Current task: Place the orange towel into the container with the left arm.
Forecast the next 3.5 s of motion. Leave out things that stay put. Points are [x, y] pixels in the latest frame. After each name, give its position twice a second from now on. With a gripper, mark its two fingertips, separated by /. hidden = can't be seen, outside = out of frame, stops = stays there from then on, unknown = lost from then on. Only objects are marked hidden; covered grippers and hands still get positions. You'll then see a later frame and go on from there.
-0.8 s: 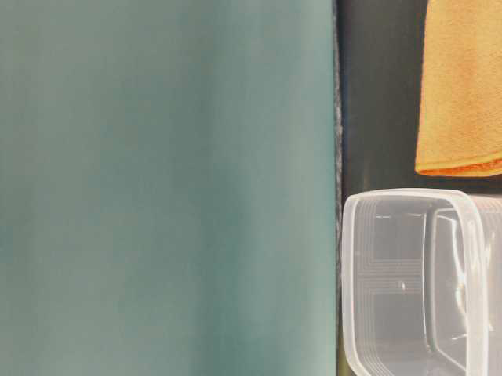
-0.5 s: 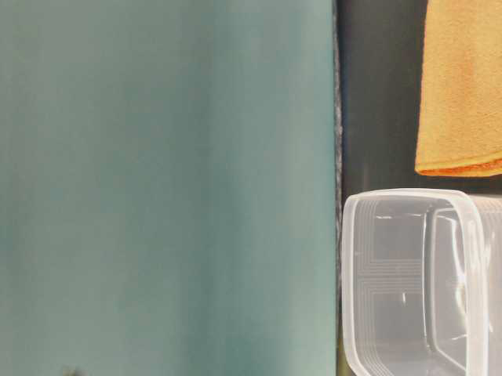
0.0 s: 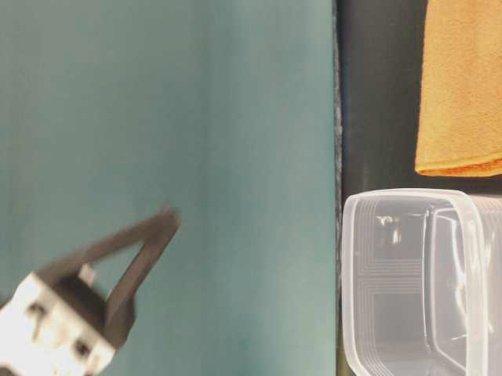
orange towel: [471, 77] [471, 77] [443, 72] [415, 68] [365, 96] [261, 247] [328, 302] [333, 295]
black and white gripper: [171, 211]/[178, 219] [340, 68]/[340, 77] [347, 62]/[348, 71] [353, 58]/[353, 66] [332, 87]/[333, 94] [238, 241]/[238, 247] [303, 301]/[304, 309] [306, 293]/[307, 302]

